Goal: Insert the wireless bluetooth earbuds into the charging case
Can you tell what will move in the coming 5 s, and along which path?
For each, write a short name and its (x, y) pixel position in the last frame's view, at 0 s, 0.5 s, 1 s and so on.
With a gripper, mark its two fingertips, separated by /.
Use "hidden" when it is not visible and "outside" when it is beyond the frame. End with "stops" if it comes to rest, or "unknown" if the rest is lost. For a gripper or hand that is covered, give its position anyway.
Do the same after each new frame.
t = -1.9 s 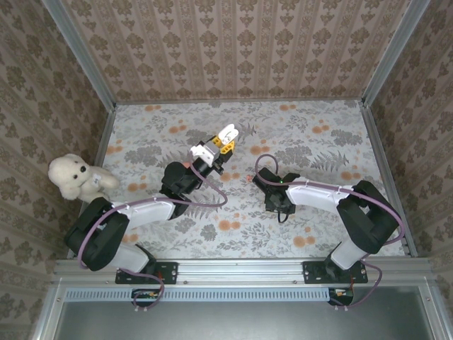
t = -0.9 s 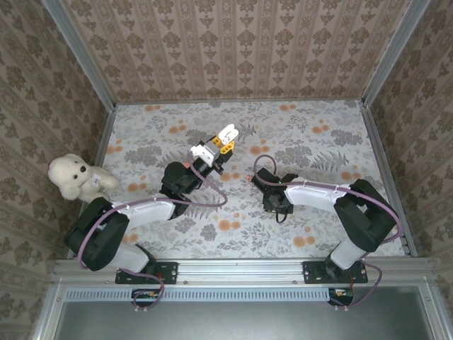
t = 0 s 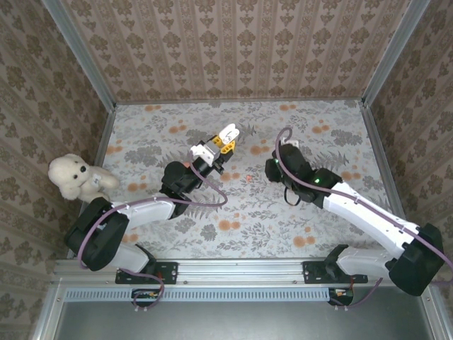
white charging case: (229, 134) (233, 132) (235, 131) stops
robot's left gripper: (229, 137)/(233, 141) (232, 135)/(236, 139) (236, 134)/(239, 138) stops
robot's right gripper: (271, 164)/(278, 165) (254, 114)/(262, 112) (244, 112)/(251, 109) (241, 116)/(246, 113) (241, 121)/(246, 118) (240, 123)/(245, 120) (239, 126)/(244, 122) (238, 127)/(245, 122) (237, 127)/(247, 121) (238, 127)/(248, 121) (240, 126)/(251, 120)

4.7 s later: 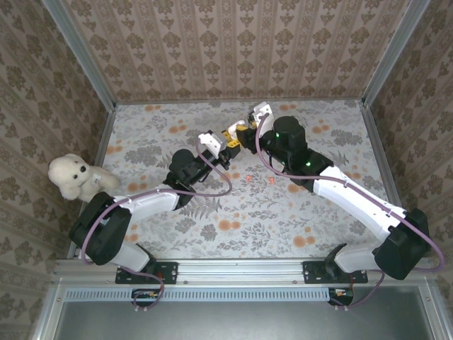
white charging case: (237, 130) (238, 130) (239, 131) (242, 134) (245, 139) (246, 129) (251, 140) (250, 150) (249, 151) hidden hidden
robot's left gripper: (237, 134)/(241, 138) (238, 134)/(241, 138) (238, 134)/(242, 138) (241, 137)/(244, 141) (244, 143)/(247, 147) (243, 125)/(246, 128) (248, 144)/(251, 144) (247, 151)/(252, 150) (233, 149)/(245, 147) (195, 125)/(213, 123) (145, 135)/(163, 122)
robot's right gripper: (238, 127)/(249, 121) (241, 125)/(253, 119) (250, 105)/(264, 102) (242, 100)/(252, 100) (245, 133)/(250, 132) (279, 144)/(289, 148) (280, 150)/(291, 155) (280, 151)/(292, 157) (274, 149)/(290, 156) (238, 161)/(258, 163) (192, 165)/(215, 164)

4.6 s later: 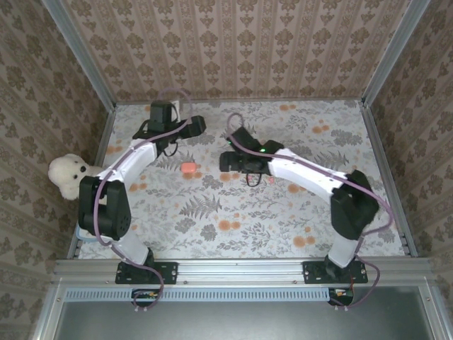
robot's left gripper: (181, 129)/(202, 124) (136, 139)/(153, 124) (133, 141)/(149, 125) (134, 142)/(150, 127) (134, 142)/(146, 125) (146, 139)/(160, 124) (159, 140)/(176, 128) (142, 129)/(161, 116) (143, 129)/(161, 116) (152, 131)/(170, 119) (167, 152)/(185, 143)
robot's right gripper: (226, 164)/(248, 165) (189, 167)/(211, 165) (179, 166)/(200, 164) (181, 167)/(199, 165) (184, 167)/(198, 165) (207, 181)/(220, 178) (212, 193)/(230, 191) (210, 191)/(229, 191) (212, 193)/(230, 193) (213, 191)/(228, 191) (225, 181)/(239, 183)

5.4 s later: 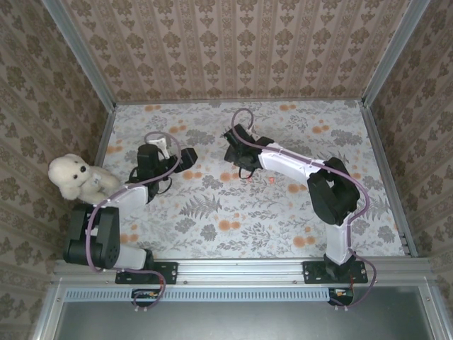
pink charging case: hidden (229, 151) (227, 151) (227, 150) hidden hidden hidden (227, 146) (224, 140) (225, 142) (227, 147)
robot's left gripper: (177, 159)/(195, 153) (199, 160)/(213, 157) (214, 165)/(224, 163) (223, 160)/(232, 159) (225, 156)/(232, 155) (228, 155)/(230, 155) (229, 153)/(232, 153) (228, 152)/(230, 151) (222, 142)/(223, 141) (225, 144)/(226, 144) (228, 152)/(229, 153)
robot's right gripper: (232, 157)/(245, 162) (227, 148)/(237, 156) (224, 147)/(234, 157) (223, 147)/(233, 156) (224, 150)/(233, 160) (224, 150)/(233, 160) (225, 148)/(234, 158) (235, 131)/(246, 148) (255, 142)/(269, 152) (240, 145)/(253, 148) (233, 150)/(246, 151)

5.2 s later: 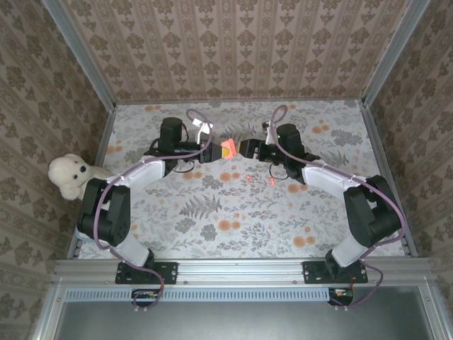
pink charging case: (228, 149) (228, 145) (229, 142) (229, 139) (231, 138) (233, 136) (235, 138) (235, 147) (233, 147) (229, 146) (222, 141)
robot's left gripper: (227, 151)/(228, 152) (227, 149)/(228, 150) (228, 144)/(229, 145) (229, 142)/(230, 144) (229, 140)/(231, 142) (221, 140)/(229, 145) (211, 126)/(219, 132) (222, 144)/(228, 147) (229, 151)/(232, 153) (231, 152)/(232, 153) (217, 137)/(219, 140)
robot's right gripper: (239, 146)/(251, 148) (246, 148)/(254, 151) (237, 144)/(241, 147) (233, 142)/(236, 144) (235, 142)/(235, 142) (236, 139)/(236, 139) (242, 138)/(243, 138) (241, 148)/(241, 148) (238, 147)/(238, 147) (236, 146)/(243, 144) (252, 151)/(266, 152)

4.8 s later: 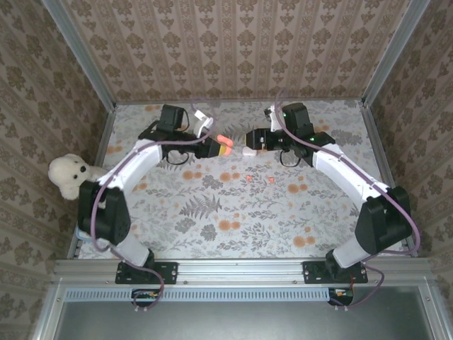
pink charging case: (224, 145) (217, 135) (213, 126) (213, 119) (215, 114) (216, 113) (218, 113) (220, 114) (221, 112) (222, 110) (223, 106)
robot's left gripper: (223, 148)/(225, 150) (214, 138)/(217, 141) (213, 129)/(217, 132) (213, 124)/(217, 126) (215, 117)/(219, 120) (217, 117)/(221, 120) (217, 116)/(222, 119) (220, 117)/(224, 120) (222, 116)/(226, 119) (222, 113)/(226, 117) (223, 109)/(227, 112)
robot's right gripper: (246, 140)/(258, 139) (251, 164)/(267, 167) (249, 167)/(265, 171) (244, 174)/(260, 177) (246, 178)/(260, 181) (246, 177)/(257, 179) (247, 177)/(256, 179) (248, 177)/(255, 179) (248, 177)/(254, 178) (248, 165)/(253, 167) (253, 136)/(260, 137)

